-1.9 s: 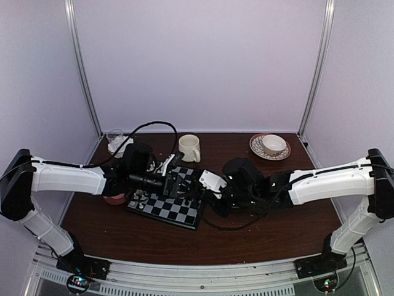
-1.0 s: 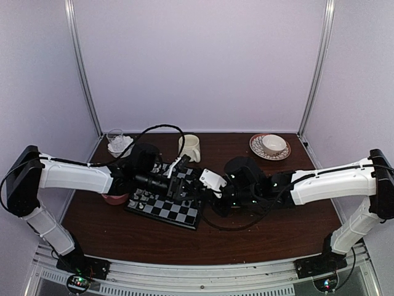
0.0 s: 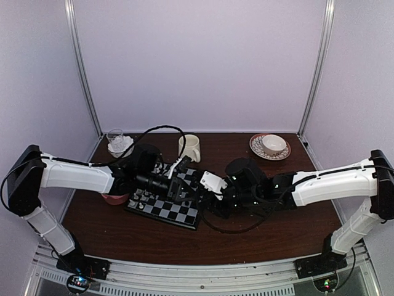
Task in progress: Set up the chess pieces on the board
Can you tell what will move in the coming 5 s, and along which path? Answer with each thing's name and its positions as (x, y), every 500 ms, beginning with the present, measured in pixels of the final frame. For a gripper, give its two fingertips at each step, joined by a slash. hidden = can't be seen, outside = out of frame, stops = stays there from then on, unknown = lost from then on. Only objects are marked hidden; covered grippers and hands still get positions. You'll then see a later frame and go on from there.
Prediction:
robot's left gripper: (197, 198)/(199, 198) (196, 184)/(197, 184) (191, 181)/(191, 181) (189, 178)/(189, 178) (190, 178)/(190, 178) (191, 180)/(191, 180) (182, 172)/(184, 180) (137, 163)/(155, 166) (119, 164)/(140, 164) (118, 164)/(139, 164) (116, 162)/(137, 162)
robot's right gripper: (198, 206)/(203, 195) (203, 192)/(209, 181) (202, 178)/(204, 173) (196, 182)/(197, 179) (195, 180)/(196, 178) (194, 179)/(194, 178) (195, 183)/(195, 183) (183, 183)/(184, 183) (184, 206)/(184, 205) (181, 213)/(181, 212) (180, 216)/(181, 215)

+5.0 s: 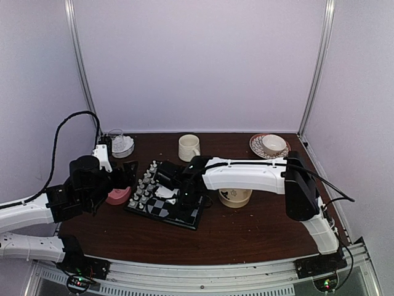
robot's left gripper: (116, 162)/(137, 162) (117, 162)/(137, 162) (117, 163)/(138, 163) (118, 163)/(138, 163) (124, 165)/(144, 168) (134, 170)/(153, 175) (134, 169)/(154, 176) (134, 169)/(153, 175) (134, 167)/(153, 173) (140, 167)/(157, 174) (170, 180)/(180, 188)
robot's right gripper: (180, 216)/(181, 215) (181, 217)/(182, 215) (179, 219)/(182, 213) (181, 217)/(185, 210) (220, 183)/(226, 178) (227, 187)/(235, 183) (244, 175)/(254, 171) (246, 185)/(252, 182) (245, 183)/(246, 182) (250, 181)/(251, 181) (249, 175)/(250, 174)

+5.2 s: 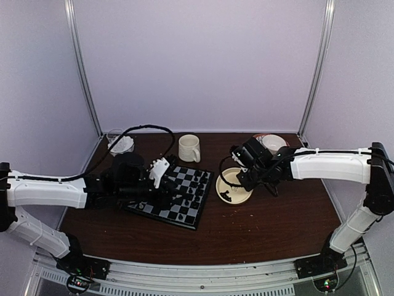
cream pet bowl: (234, 186) (227, 191) (234, 202) (241, 200) stops
black chess piece: (225, 194) (218, 200) (220, 211) hidden (229, 197) (229, 197) (229, 197) hidden hidden hidden hidden
small black chess piece: (228, 199) (222, 205) (227, 211) (232, 205) (232, 206) (232, 206) (232, 206) hidden hidden hidden hidden
robot's left gripper: (178, 186)/(186, 196) (198, 194)/(204, 203) (191, 186)/(199, 195) (188, 185)/(195, 194) (185, 183)/(193, 193) (182, 180)/(191, 191) (180, 179)/(190, 189) (178, 177)/(188, 187) (181, 181)/(191, 190) (195, 197)/(202, 201) (202, 201)/(207, 203)
robot's right gripper: (246, 175)/(247, 174) (239, 180)/(240, 179) (247, 195)/(248, 194) (250, 194)/(255, 193) (248, 182)/(255, 178) (237, 195)/(243, 189) (232, 201)/(236, 195) (232, 196)/(233, 195) (218, 198)/(219, 196) (206, 208)/(207, 206) (205, 207)/(205, 205)

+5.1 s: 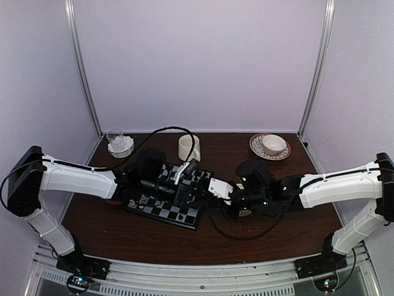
black chess piece: hidden hidden (203, 192) (195, 187) (188, 183) (189, 182) (191, 181) (193, 179) hidden (190, 218) (190, 218)
robot's left gripper: (203, 202)/(207, 203) (204, 202)/(205, 202) (201, 195)/(202, 195) (188, 186)/(189, 188) (185, 179)/(186, 181) (185, 179)/(185, 181) (182, 176)/(184, 182) (140, 164)/(156, 166) (128, 166)/(147, 167) (120, 166)/(141, 165) (117, 166)/(138, 164)
robot's right gripper: (205, 207)/(205, 205) (204, 207)/(205, 204) (208, 209)/(212, 195) (201, 190)/(206, 182) (190, 187)/(192, 184) (188, 185)/(189, 183) (190, 186)/(191, 185) (192, 182)/(194, 182) (192, 210)/(193, 209) (190, 214)/(191, 213) (191, 216)/(192, 215)

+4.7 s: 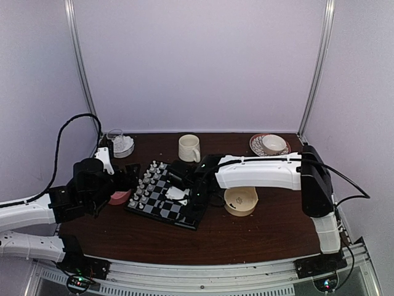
robot's left gripper: (118, 166)/(139, 165) (117, 166)/(138, 164) (118, 167)/(140, 165) (126, 169)/(147, 170) (136, 169)/(157, 174) (136, 170)/(157, 175) (145, 170)/(163, 176) (170, 178)/(182, 187) (181, 181)/(192, 191) stops
robot's right gripper: (192, 215)/(193, 214) (190, 217)/(192, 213) (189, 220)/(193, 212) (214, 194)/(220, 186) (252, 188)/(260, 183) (251, 189)/(251, 189) (253, 180)/(254, 179) (253, 180)/(254, 179) (248, 192)/(249, 191) (248, 198)/(253, 196) (250, 181)/(257, 177)

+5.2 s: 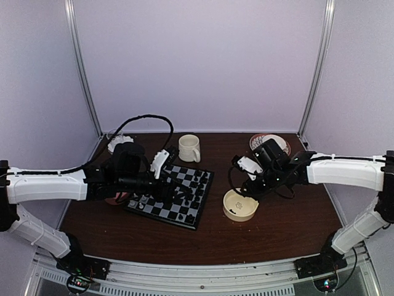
robot's right gripper: (242, 191)/(246, 187) (234, 209)/(237, 204) (230, 211)/(234, 206) (232, 206)/(232, 205) (233, 196)/(237, 191) (232, 206)/(238, 200) (226, 204)/(231, 199) (230, 200)/(234, 197) (234, 200)/(240, 196) (231, 195)/(237, 192) (230, 200)/(233, 198)

